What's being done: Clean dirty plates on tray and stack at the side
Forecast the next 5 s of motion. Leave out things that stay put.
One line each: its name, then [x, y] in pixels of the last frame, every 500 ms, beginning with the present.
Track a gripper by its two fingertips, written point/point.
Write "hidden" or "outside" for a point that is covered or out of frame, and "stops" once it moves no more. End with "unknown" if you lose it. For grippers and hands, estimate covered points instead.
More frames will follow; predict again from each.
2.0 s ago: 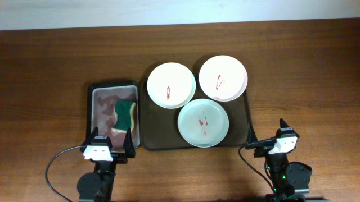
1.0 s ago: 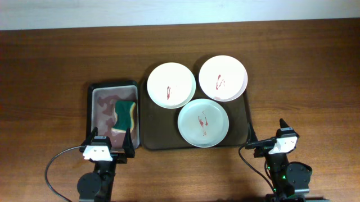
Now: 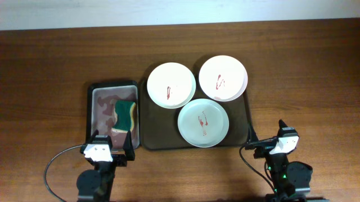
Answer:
green and yellow sponge: [124, 116] [124, 116] [124, 116] [124, 116] [124, 116] [123, 117] [125, 122] [125, 122] [126, 122] [121, 110] [103, 86]
robot's left gripper: [99, 130]/[129, 130] [96, 128]/[127, 127] [98, 118]/[129, 117] [107, 113]/[131, 111] [123, 119]/[127, 119] [122, 118]/[122, 118] [125, 124]/[125, 124] [126, 124]/[126, 124] [126, 124]/[126, 124] [124, 112]/[124, 112] [101, 94]/[101, 94]
robot's right gripper: [251, 124]/[279, 121] [252, 121]/[281, 119] [250, 109]/[279, 108] [244, 109]/[272, 108] [244, 109]/[272, 108] [240, 106]/[266, 105] [227, 113]/[240, 113] [222, 119]/[224, 119] stops

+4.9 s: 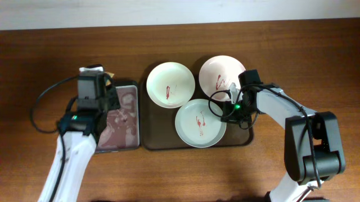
green and yellow sponge: [103, 86] [99, 88] [98, 90] [98, 90] [114, 107] [147, 111] [180, 116] [206, 120] [207, 121] [208, 121] [209, 113]
robot's left gripper: [104, 92]/[104, 92] [97, 97]/[97, 97] [97, 99]/[97, 99] [97, 99]/[97, 99] [112, 108]/[112, 108] [133, 105]/[133, 105] [186, 110]/[186, 110] [206, 121]/[206, 121] [197, 115]/[197, 115] [213, 134]/[213, 134] [205, 111]/[205, 111]

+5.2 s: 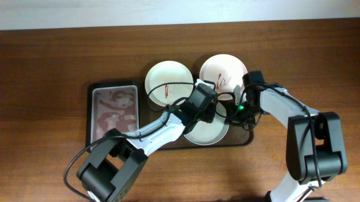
pale blue plate: [204, 121] [204, 121] [204, 123] [204, 123] [204, 123] [205, 120] [204, 123] [204, 122] [206, 121] [220, 108] [223, 108]
green and yellow sponge: [208, 108] [207, 109] [202, 122] [208, 101] [204, 120] [204, 113] [192, 121] [170, 114] [151, 113] stops
robot's left gripper: [209, 106]/[209, 106] [209, 110]/[209, 110] [202, 125]/[202, 125] [208, 102]/[208, 102] [203, 122]/[203, 122] [204, 115]/[204, 115] [195, 126]/[195, 126] [172, 114]/[172, 114] [151, 114]/[151, 114] stops
robot's right gripper: [226, 123]/[227, 123] [226, 123]/[227, 123] [226, 124]/[227, 124] [226, 124]/[227, 124] [226, 124]/[227, 124] [226, 124]/[227, 124] [227, 126]/[228, 126] [227, 125]/[227, 125] [230, 124]/[230, 124] [251, 109]/[251, 109] [248, 109]/[248, 109]

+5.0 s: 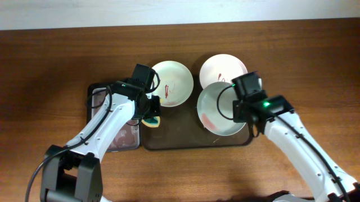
pale blue plate: [223, 108] [214, 105] [214, 102] [215, 100] [220, 98] [279, 94] [282, 106] stops
green and yellow sponge: [152, 113] [152, 113] [152, 113] [152, 113] [152, 113] [152, 113] [152, 113] [152, 113] [152, 113] [152, 113] [129, 108]
robot's left gripper: [152, 113]/[152, 113] [152, 113]/[152, 113] [152, 113]/[152, 113] [152, 113]/[152, 113] [152, 113]/[152, 113] [152, 113]/[152, 113] [152, 113]/[152, 113] [152, 113]/[152, 113] [152, 113]/[152, 113] [152, 113]/[152, 113] [123, 105]/[123, 105]
robot's right gripper: [248, 109]/[248, 109] [238, 104]/[238, 104] [239, 100]/[239, 100] [240, 99]/[240, 99] [243, 99]/[243, 99] [298, 108]/[298, 109] [302, 122]/[302, 122] [283, 107]/[295, 118] [224, 96]/[238, 96] [198, 81]/[213, 77] [186, 88]/[200, 86]

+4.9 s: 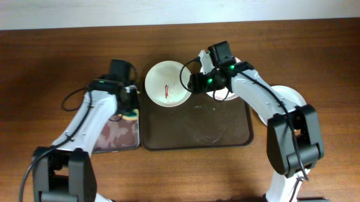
cream white plate: [169, 84] [169, 84] [169, 84] [168, 96] [182, 117] stops
green and yellow sponge: [130, 107] [124, 112] [124, 111] [124, 109] [124, 109] [125, 107] [125, 107] [124, 113] [122, 114] [121, 115] [124, 115]
robot's left gripper: [130, 107]/[130, 107] [120, 108]/[127, 107] [113, 120]/[133, 116] [117, 125]/[130, 122] [117, 125]/[131, 122] [116, 120]/[132, 117] [124, 116]/[124, 116] [123, 125]/[126, 124] [112, 106]/[134, 101] [119, 114]/[133, 110] [118, 113]/[131, 110]
robot's right gripper: [188, 87]/[203, 84] [187, 88]/[197, 87] [185, 91]/[195, 92] [190, 94]/[190, 94] [205, 118]/[205, 118] [206, 119]/[215, 119] stops

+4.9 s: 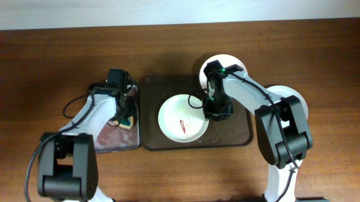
green and yellow sponge: [124, 115] [123, 115] [123, 115] [122, 117] [121, 121] [121, 123] [122, 123] [122, 124] [123, 124] [125, 121] [126, 113]
robot's left gripper: [125, 113]/[125, 113] [114, 107]/[136, 101] [117, 102]/[134, 97] [126, 104]/[126, 104] [114, 112]/[135, 107] [117, 117]/[135, 113] [118, 116]/[141, 114] [116, 121]/[139, 121] [120, 125]/[129, 125] [126, 125]/[126, 125] [126, 113]/[126, 113]
robot's right gripper: [207, 120]/[215, 120] [207, 120]/[216, 120] [207, 120]/[216, 120] [207, 120]/[216, 121] [207, 120]/[216, 121] [207, 121]/[216, 121] [207, 121]/[216, 121] [207, 121]/[216, 121] [207, 121]/[216, 121] [207, 121]/[216, 121] [206, 115]/[210, 115]

